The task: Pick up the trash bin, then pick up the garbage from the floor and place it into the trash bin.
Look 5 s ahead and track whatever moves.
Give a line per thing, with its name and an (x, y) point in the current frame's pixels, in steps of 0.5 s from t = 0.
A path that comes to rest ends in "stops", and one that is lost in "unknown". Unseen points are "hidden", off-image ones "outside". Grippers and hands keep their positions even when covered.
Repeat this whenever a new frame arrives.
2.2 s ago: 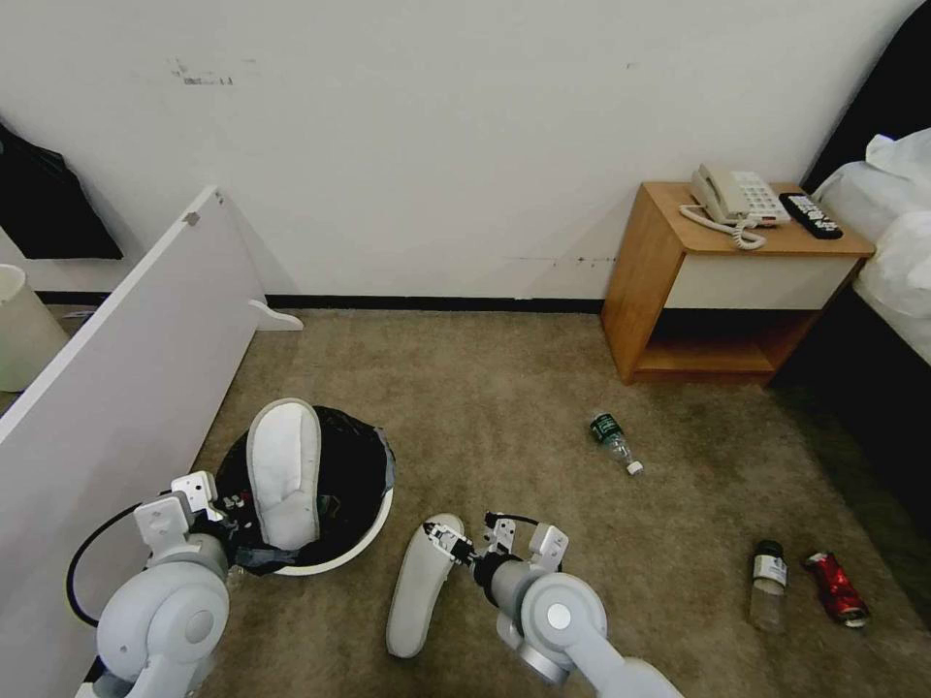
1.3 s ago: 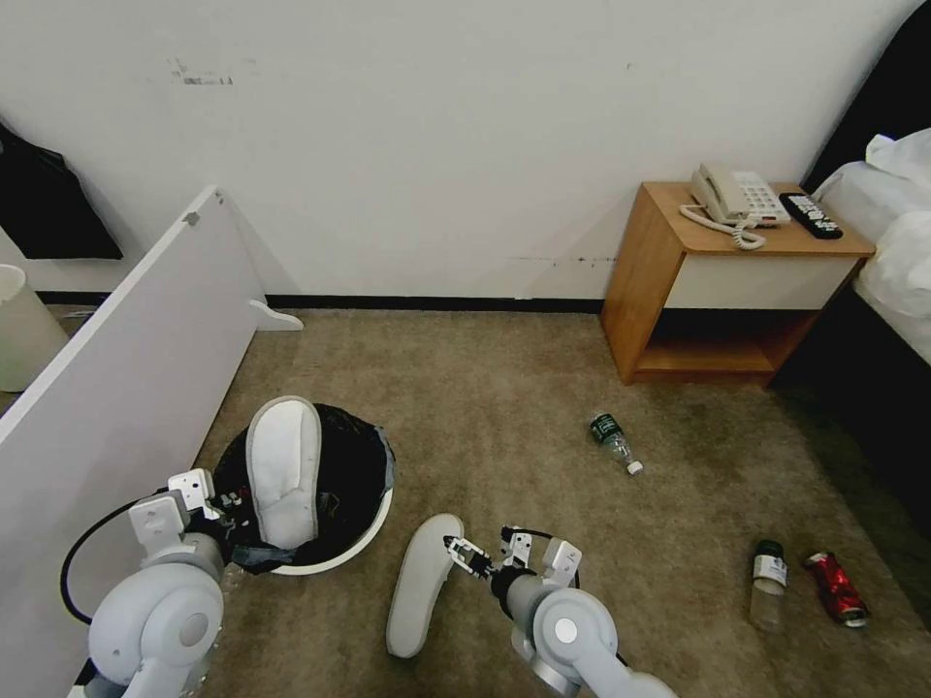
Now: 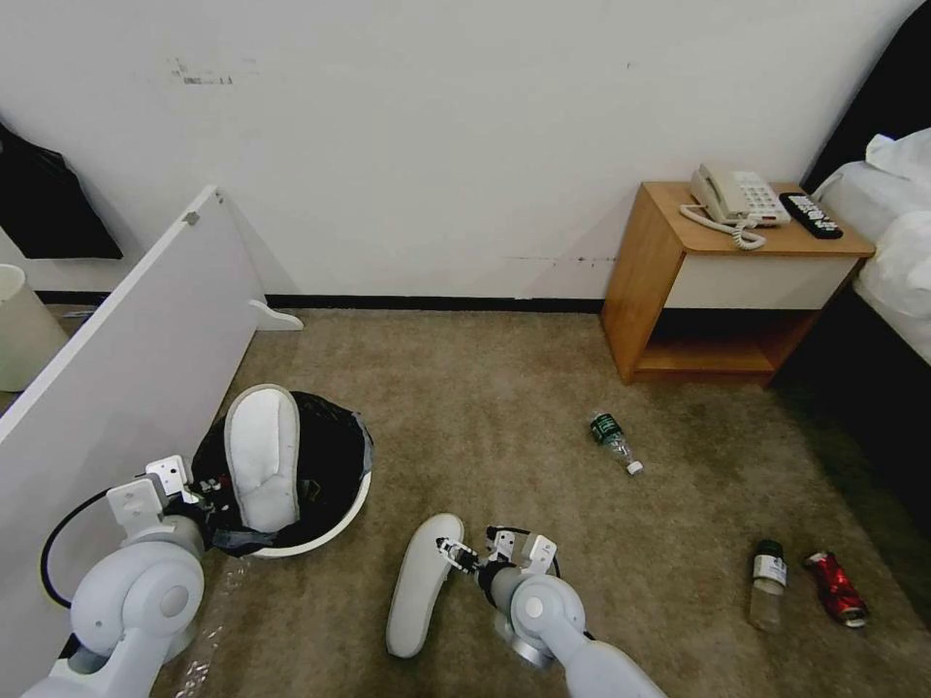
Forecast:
white trash bin with black liner: (282, 474) (284, 475) (287, 475) (292, 475) (296, 475) (299, 477) (304, 477) (309, 477) (330, 485) (356, 494) (384, 505)
white slipper with upper side showing: (263, 458) (266, 459) (270, 459) (275, 458) (279, 459) (280, 461) (285, 461) (291, 461) (313, 468) (339, 476) (368, 486)
white slipper with sole showing: (422, 585) (422, 585) (422, 585) (422, 585) (421, 584) (421, 582) (424, 577) (428, 571) (477, 512) (537, 439) (591, 366)
robot's left gripper: (203, 483) (209, 484) (210, 485) (218, 482) (223, 482) (224, 484) (225, 484) (234, 485) (260, 489) (286, 495) (312, 499)
robot's right gripper: (464, 556) (455, 560) (447, 558) (441, 552) (435, 550) (430, 549) (430, 548) (438, 540) (481, 491) (562, 419) (593, 350)

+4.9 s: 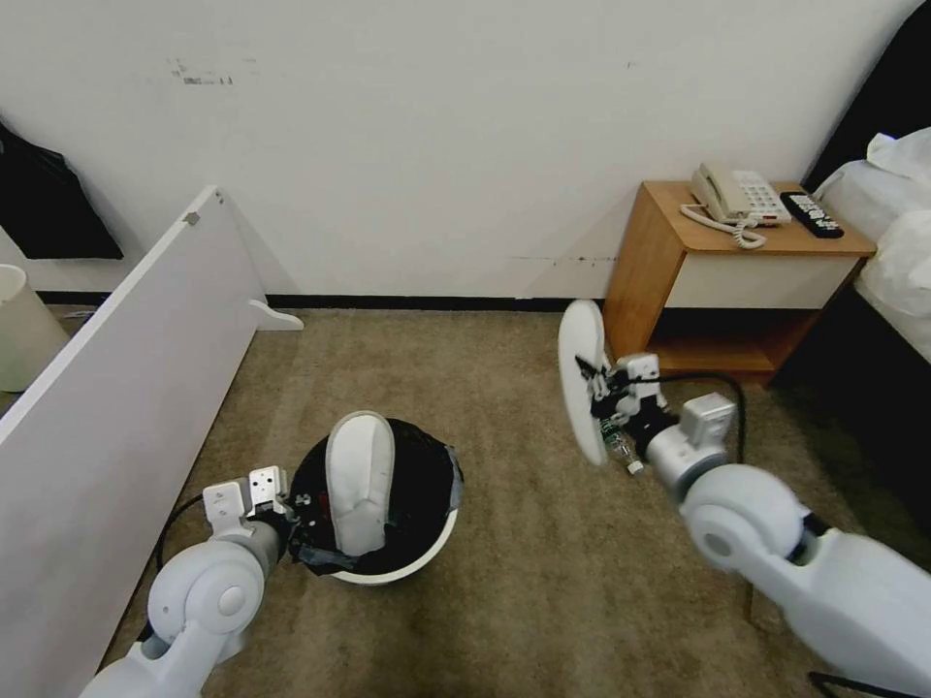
white trash bin with black liner: (377, 502) (406, 505) (442, 490) (471, 479) (480, 484) (479, 487) (468, 485) (465, 482) stops
white slipper with upper side showing: (359, 483) (391, 484) (426, 470) (453, 457) (462, 461) (462, 465) (452, 463) (445, 460) (439, 458) (433, 456) (429, 455)
white slipper with sole showing: (585, 381) (573, 318) (534, 310) (514, 341) (487, 357) (467, 372) (458, 399) (453, 414) (449, 426) (445, 438) (440, 442)
robot's left gripper: (305, 498) (333, 494) (371, 475) (397, 464) (407, 469) (407, 472) (396, 470) stops
robot's right gripper: (589, 359) (577, 308) (543, 307) (525, 337) (496, 346) (480, 359) (470, 387) (468, 402) (468, 413) (464, 421) (463, 424)

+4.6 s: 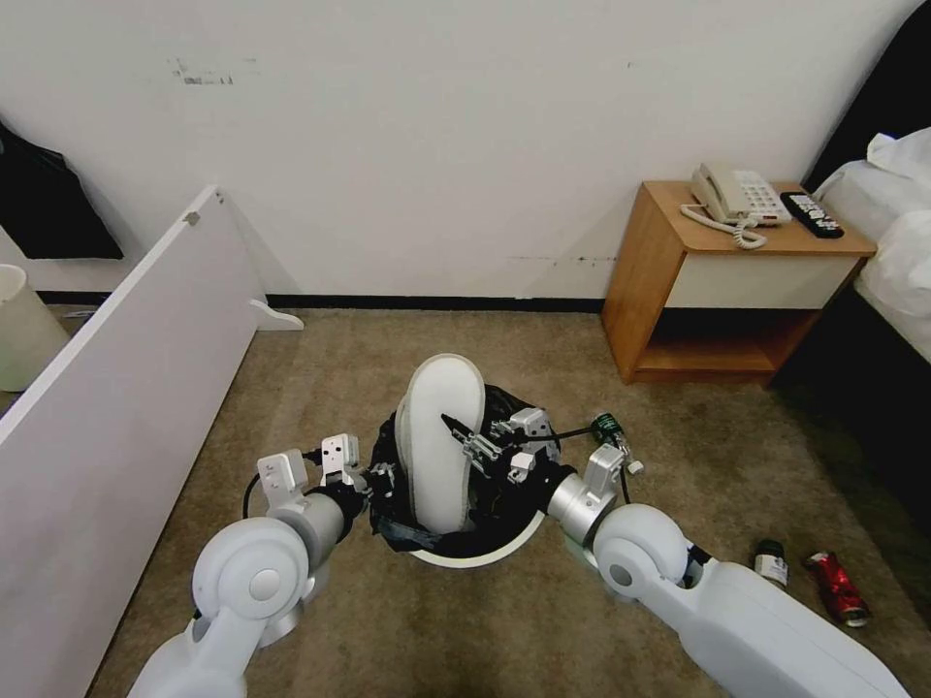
white trash bin with black liner: (463, 477) (462, 477) (459, 476) (456, 477) (451, 478) (444, 476) (434, 468) (425, 462) (426, 461) (431, 464) (436, 466)
white slipper with upper side showing: (432, 455) (428, 455) (426, 454) (424, 455) (419, 455) (412, 453) (402, 446) (393, 442) (395, 441) (401, 443) (407, 445)
white slipper with sole showing: (444, 441) (439, 443) (435, 443) (431, 442) (426, 442) (420, 439) (410, 432) (403, 428) (407, 425) (414, 428) (421, 431)
crushed red soda can: (836, 589) (836, 589) (836, 589) (836, 589) (836, 589) (836, 589) hidden (836, 589) (833, 586) (814, 571) (796, 557)
clear bottle with white label: (768, 586) (768, 586) (768, 586) (768, 586) (768, 586) hidden (768, 586) (768, 586) (765, 584) (749, 571) (733, 559)
robot's left gripper: (390, 465) (390, 466) (387, 468) (381, 476) (377, 477) (368, 474) (357, 470) (346, 456) (345, 447) (351, 441) (357, 443)
robot's right gripper: (463, 422) (462, 425) (468, 415) (485, 385) (487, 377) (497, 348) (592, 309) (716, 329) (826, 353) (881, 414) (893, 440)

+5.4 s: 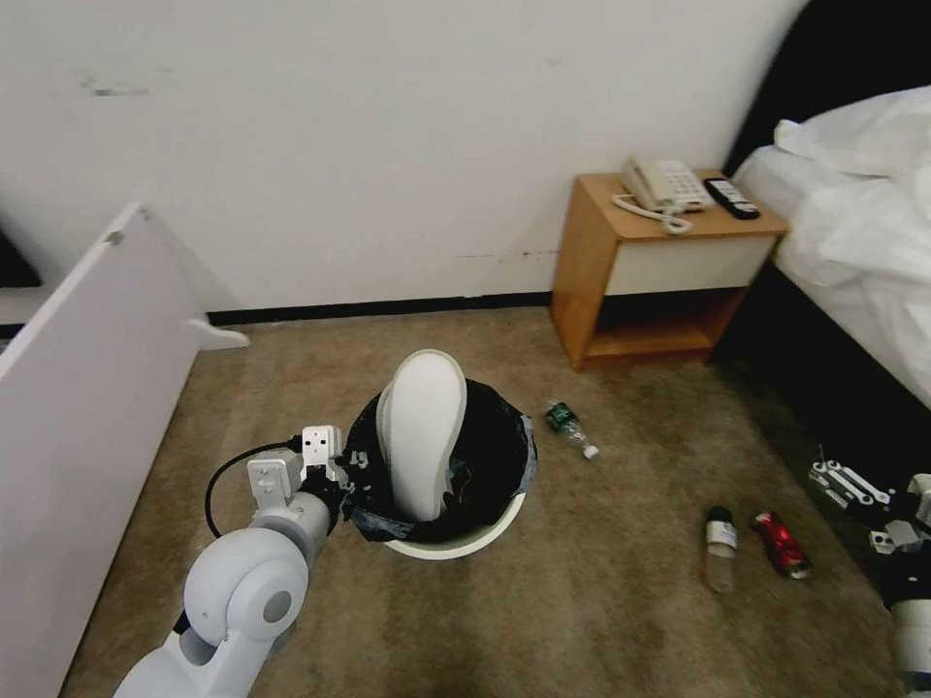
white trash bin with black liner: (441, 468) (439, 467) (438, 466) (436, 465) (436, 465) (435, 464) (424, 484) (404, 500) (388, 483) (381, 483) (379, 482)
white slipper with upper side showing: (412, 446) (411, 445) (410, 444) (408, 444) (406, 444) (406, 442) (396, 459) (380, 477) (364, 465) (356, 467) (354, 466)
white slipper with sole showing: (426, 433) (425, 432) (423, 431) (422, 430) (424, 431) (427, 432) (433, 462) (428, 486) (412, 470) (406, 471) (404, 469)
crushed red soda can: (781, 545) (746, 523) (711, 502) (682, 484) (692, 509) (708, 553) (714, 571) stops
clear bottle with white label: (720, 550) (689, 533) (658, 515) (633, 502) (641, 527) (655, 574) (660, 593) stops
robot's left gripper: (359, 446) (360, 448) (361, 447) (363, 446) (359, 447) (356, 447) (354, 447) (354, 445) (338, 476) (322, 483) (312, 475)
robot's right gripper: (891, 440) (892, 443) (893, 442) (888, 443) (879, 443) (870, 442) (864, 443) (855, 444) (791, 476) (764, 497) (740, 493)

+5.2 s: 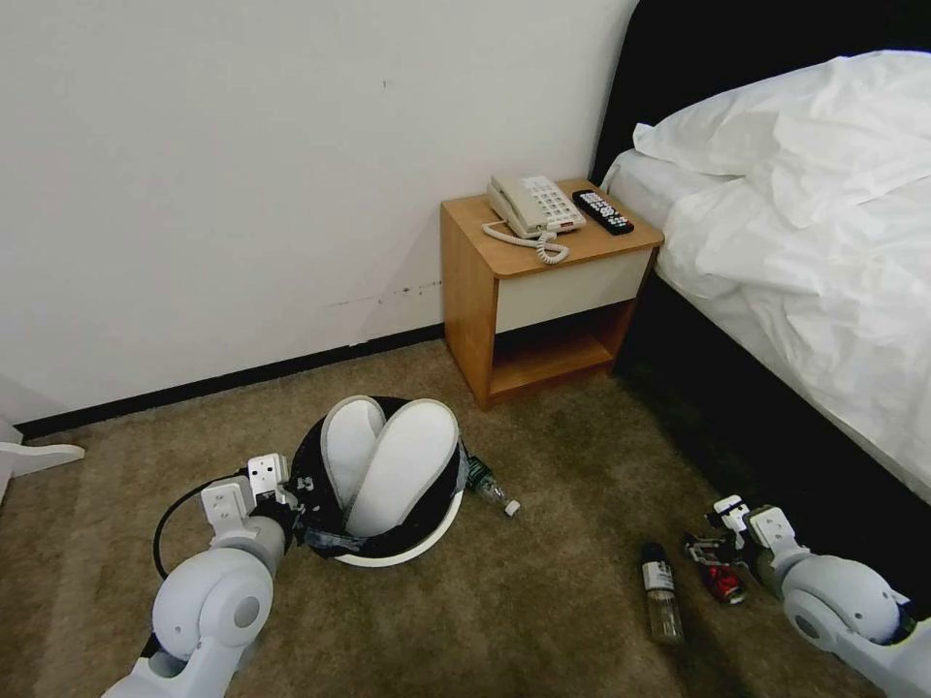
crushed red soda can: (714, 571) (714, 571) (714, 571) (714, 571) (711, 571) (704, 570) (695, 570) (692, 570) (691, 569) (691, 567) (686, 521)
clear bottle with white label: (660, 593) (660, 593) (660, 593) (660, 593) (657, 593) (648, 593) (633, 592) stops
robot's right gripper: (731, 494) (718, 516) (718, 526) (720, 550) (711, 562) (717, 568) (713, 570) (700, 564) (673, 559) (692, 567) (685, 563)

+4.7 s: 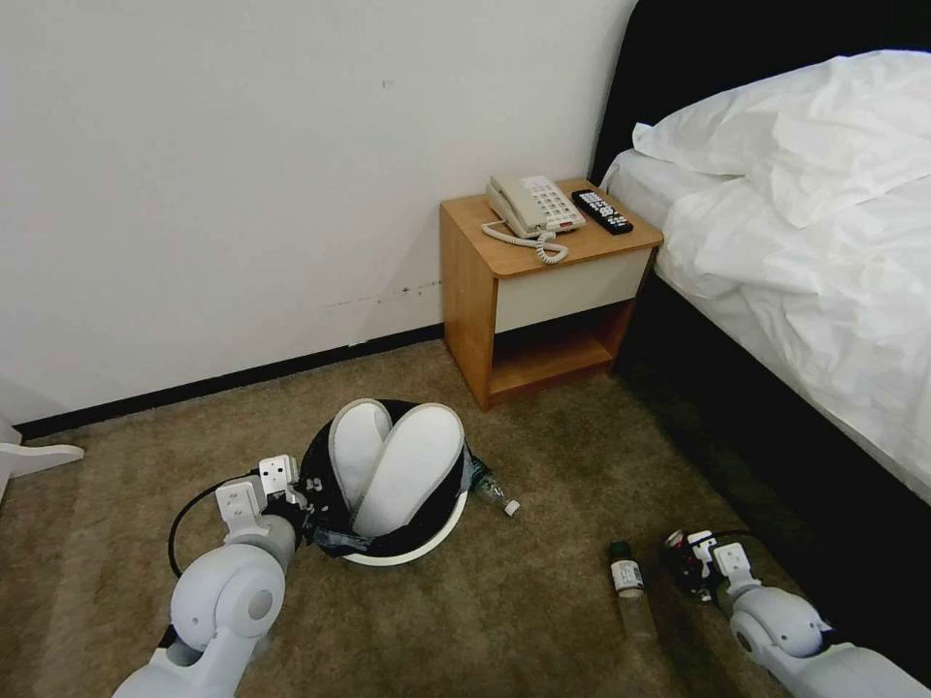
white trash bin with black liner: (384, 481) (384, 493) (388, 505) (411, 509) (453, 502) (492, 493) (511, 486) (516, 478) (515, 480) (514, 483) (514, 488)
white slipper with upper side showing: (361, 468) (361, 477) (365, 489) (389, 492) (427, 484) (465, 472) (487, 466) (491, 458) stops
white slipper with sole showing: (410, 470) (410, 481) (413, 494) (436, 499) (475, 491) (514, 482) (534, 476) (543, 469) stops
crushed red soda can: (691, 566) (682, 492) (637, 409) (589, 367) (544, 357) (517, 377) (506, 402) (498, 425) (487, 441) (477, 454) (469, 461)
robot's left gripper: (306, 476) (307, 479) (311, 480) (311, 493) (335, 501) (357, 496) (400, 477) (434, 473) (441, 462) (431, 466) (433, 472)
robot's right gripper: (690, 566) (685, 563) (693, 529) (659, 426) (598, 362) (570, 349) (535, 361) (517, 393) (502, 429) (485, 448) (485, 455)

